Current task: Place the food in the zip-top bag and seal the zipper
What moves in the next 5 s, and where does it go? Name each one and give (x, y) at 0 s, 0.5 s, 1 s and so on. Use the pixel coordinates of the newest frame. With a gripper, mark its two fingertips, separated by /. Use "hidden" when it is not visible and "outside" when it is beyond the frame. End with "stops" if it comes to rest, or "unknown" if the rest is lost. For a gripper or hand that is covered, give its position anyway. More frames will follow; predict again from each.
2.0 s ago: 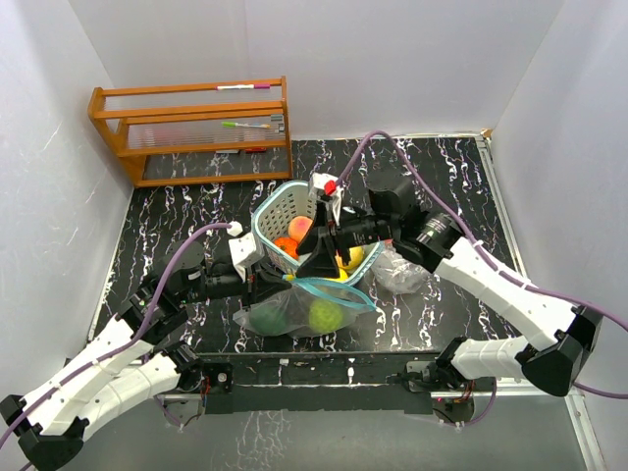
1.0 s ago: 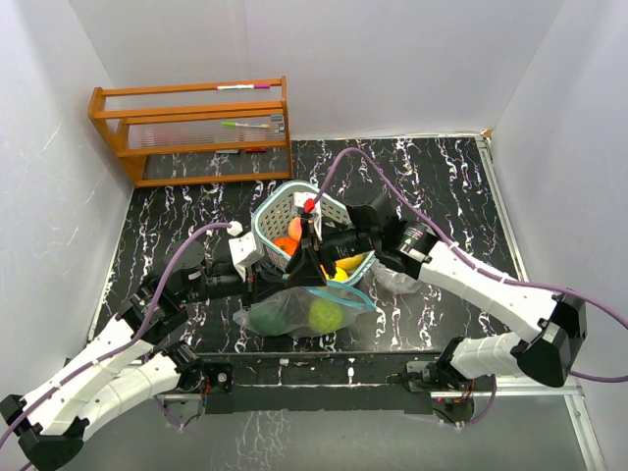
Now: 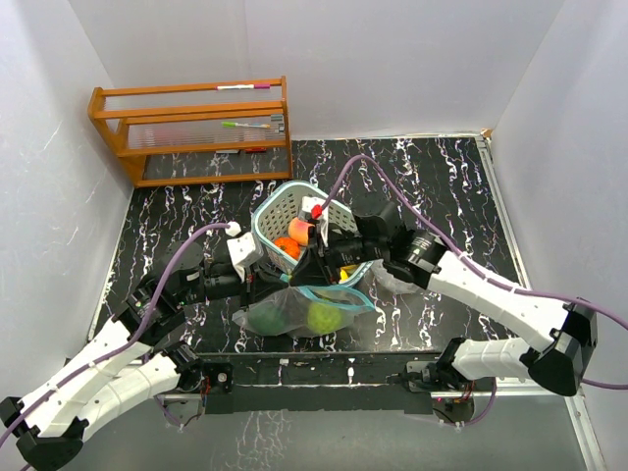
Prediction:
clear bag with blue zipper: (304, 308) (297, 304) (275, 271) (264, 263) (210, 232) (230, 222) (243, 231) stops
bumpy light green fruit: (325, 316) (320, 317) (291, 288) (280, 280) (222, 222) (239, 200) (243, 203) (239, 207) stops
dark green avocado: (265, 319) (262, 315) (235, 275) (226, 271) (198, 262) (229, 253) (246, 259) (247, 264) stops
clear bag with orange zipper: (402, 263) (402, 263) (402, 263) (402, 263) (402, 263) (402, 263) (407, 263) (409, 262) (410, 262) (410, 260) (423, 256)
robot's left gripper: (287, 281)/(288, 283) (274, 266)/(276, 268) (237, 226)/(239, 227) (219, 214)/(221, 215) (178, 199)/(180, 199) (206, 183)/(208, 182) (215, 179)/(219, 178) (189, 215)/(232, 211) (180, 221)/(223, 218) (187, 221)/(230, 220) (187, 221)/(229, 221)
robot's right gripper: (290, 280)/(290, 277) (307, 277)/(308, 274) (320, 278)/(321, 275) (326, 283)/(327, 280) (329, 276)/(353, 251) (330, 264)/(359, 244) (337, 262)/(367, 243) (367, 254)/(406, 256) (382, 268)/(414, 280) (388, 274)/(419, 288) (392, 261)/(414, 273)

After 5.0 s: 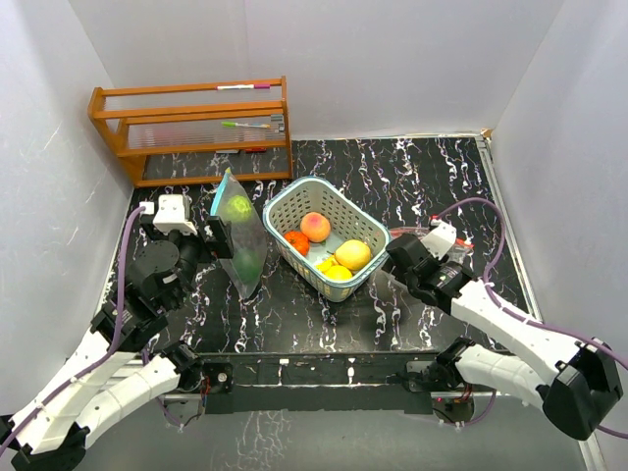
clear bag with orange zipper: (424, 256) (426, 251) (410, 240) (367, 220) (332, 212) (328, 197) (321, 208) (320, 217) (322, 211) (300, 193) (267, 218)
robot's left gripper: (187, 221)/(229, 221) (187, 224)/(230, 224) (187, 218)/(231, 219) (193, 218)/(235, 220) (226, 244)/(261, 249) (275, 234)/(298, 252) (289, 210)/(312, 245) (296, 211)/(309, 240) (302, 214)/(303, 216) (265, 210)/(267, 211) (240, 231)/(242, 232)
robot's right gripper: (392, 261)/(414, 272) (401, 262)/(404, 263) (422, 229)/(425, 230) (401, 200)/(403, 200) (369, 192)/(370, 191) (358, 168)/(359, 166) (366, 181)/(366, 179) (356, 188)/(356, 187) (370, 193)/(377, 183) (383, 204)/(403, 199) (343, 235)/(351, 231)

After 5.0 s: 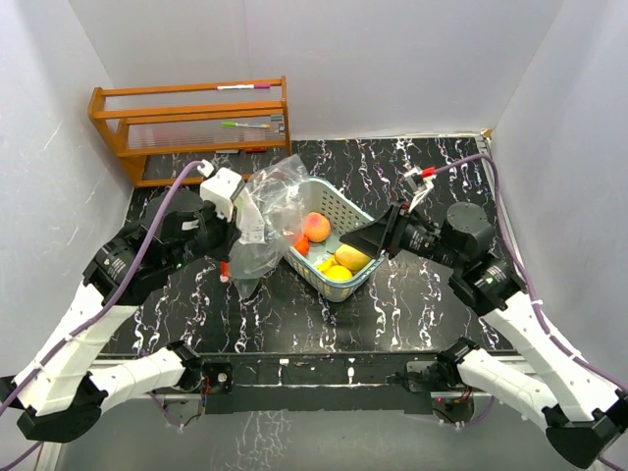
clear bag with orange zipper: (265, 220) (260, 235) (276, 219) (280, 214) (281, 217) (277, 218) (270, 218) (269, 218) (269, 216) (276, 227) (273, 223)
robot's left gripper: (238, 232)/(240, 233) (234, 246)/(236, 247) (258, 240)/(260, 241) (262, 238)/(264, 238) (261, 238)/(263, 238) (260, 238)/(262, 239) (260, 238)/(262, 238) (265, 235)/(267, 235) (270, 236)/(272, 237) (245, 236)/(277, 249) (246, 249)/(270, 269)
robot's right gripper: (341, 235)/(349, 231) (261, 281)/(270, 271) (239, 287)/(254, 275) (241, 281)/(259, 272) (258, 266)/(277, 260) (248, 270)/(267, 261) (267, 261)/(276, 258) (278, 252)/(296, 248) (275, 255)/(287, 252) (310, 242)/(313, 242) (307, 241)/(309, 241)

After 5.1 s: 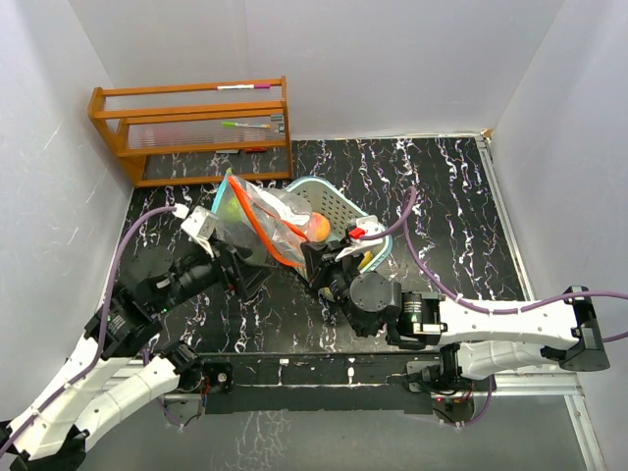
clear bag with orange zipper: (272, 222) (269, 221) (258, 221) (248, 225) (255, 232) (255, 232) (254, 233) (250, 243) (245, 249) (251, 256) (254, 253)
robot's left gripper: (252, 251)/(275, 267) (254, 228)/(275, 237) (266, 230)/(267, 231) (245, 219)/(247, 219) (251, 234)/(253, 234) (253, 234)/(255, 235) (253, 236)/(255, 236) (213, 254)/(215, 254) (217, 259)/(219, 260) (230, 250)/(232, 251) (233, 246)/(235, 247)
robot's right gripper: (303, 242)/(305, 242) (300, 243)/(302, 242) (304, 245)/(307, 244) (282, 252)/(304, 242) (256, 251)/(278, 237) (254, 242)/(277, 231) (267, 230)/(277, 227) (309, 233)/(312, 233) (278, 266)/(297, 256) (300, 244)/(327, 232) (329, 230)/(357, 227)

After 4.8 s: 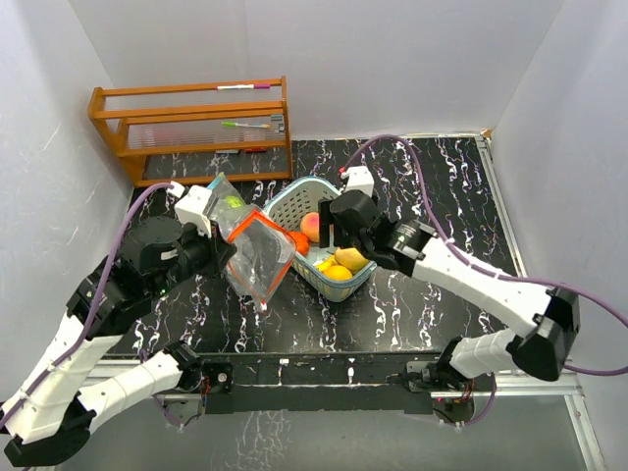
clear bag with orange zipper: (255, 253) (253, 253) (255, 251) (259, 253) (257, 253) (256, 254) (261, 256) (271, 255) stops
light blue plastic basket: (327, 238) (330, 240) (349, 249) stops
peach: (315, 227) (320, 228) (344, 237) (344, 237) (342, 236) hidden (340, 214) (327, 227) (289, 244) (269, 228) (273, 254)
small orange pumpkin: (295, 243) (299, 245) (320, 251) (320, 251) (320, 251) (323, 252) (323, 252) (323, 252) hidden (323, 252) hidden
yellow mango: (353, 255) (357, 258) (375, 271) (375, 271) (375, 270) (377, 269) (377, 269) (377, 269) (377, 269) hidden hidden
yellow lemon: (338, 275) (341, 277) (356, 288) stops
small yellow banana: (328, 264) (331, 266) (345, 276) stops
robot's left gripper: (234, 246)/(236, 247) (231, 246)/(233, 247) (232, 243)/(234, 243) (239, 246)/(241, 247) (234, 247)/(236, 247) (233, 248)/(235, 249) (242, 248)/(244, 249) (258, 242)/(260, 243) stops
robot's right gripper: (321, 230)/(351, 227) (341, 256)/(368, 253) (361, 256)/(389, 257) (332, 242)/(362, 242) (330, 239)/(359, 240) (334, 238)/(354, 239) (335, 221)/(358, 221) (325, 240)/(341, 228) (288, 258)/(300, 245) (265, 240)/(285, 231) (270, 240)/(304, 224)

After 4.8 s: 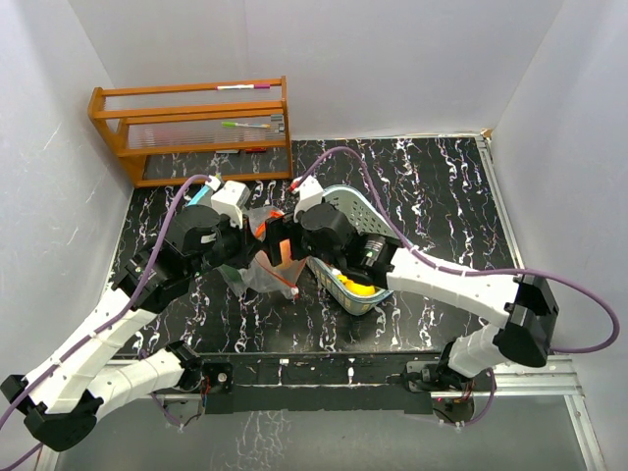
clear bag with orange zipper: (271, 253) (269, 244) (253, 237) (249, 239) (249, 240) (251, 240) (264, 251) (269, 251) (270, 251) (268, 253) (270, 257)
peach: (277, 255) (267, 252) (252, 247) (245, 248) (245, 249) (247, 250) (259, 261) (265, 260) (267, 260) (264, 264) (260, 272)
small orange pumpkin: hidden (323, 252) (323, 252) (322, 252) (314, 253) (323, 249) (327, 229) (300, 238) (281, 233) (274, 228) (277, 243)
yellow lemon: (359, 287) (359, 287) (359, 287) (357, 289) (347, 292) stops
small yellow banana: (348, 276) (348, 276) (348, 276) (345, 276) (335, 279) stops
robot's left gripper: (260, 243)/(262, 244) (255, 236)/(257, 236) (233, 224)/(235, 225) (232, 228)/(234, 229) (232, 230)/(234, 231) (235, 230)/(237, 230) (253, 236)/(255, 237) (262, 234)/(263, 235) (265, 236)/(267, 237) (270, 246)/(272, 246) (270, 239)/(272, 240)
robot's right gripper: (262, 244)/(295, 229) (301, 224)/(339, 216) (322, 233)/(358, 232) (312, 251)/(344, 248) (308, 250)/(320, 249) (324, 244)/(334, 244) (337, 224)/(347, 222) (307, 231)/(314, 225) (270, 232)/(279, 227) (265, 223)/(289, 214) (286, 221)/(314, 212)

